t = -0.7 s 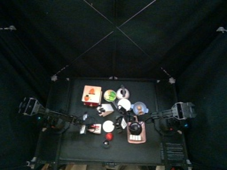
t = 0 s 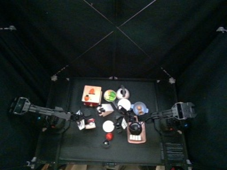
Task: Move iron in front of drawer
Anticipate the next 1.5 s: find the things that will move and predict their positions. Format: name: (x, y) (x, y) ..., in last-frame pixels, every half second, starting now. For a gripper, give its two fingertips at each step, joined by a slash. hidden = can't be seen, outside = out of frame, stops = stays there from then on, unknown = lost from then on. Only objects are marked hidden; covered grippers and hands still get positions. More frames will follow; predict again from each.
white and red toy iron: (89, 124) (88, 116) stops
left gripper: (90, 124)/(90, 122) (88, 116)/(87, 114) (89, 115)/(87, 113) (92, 116)/(86, 112)

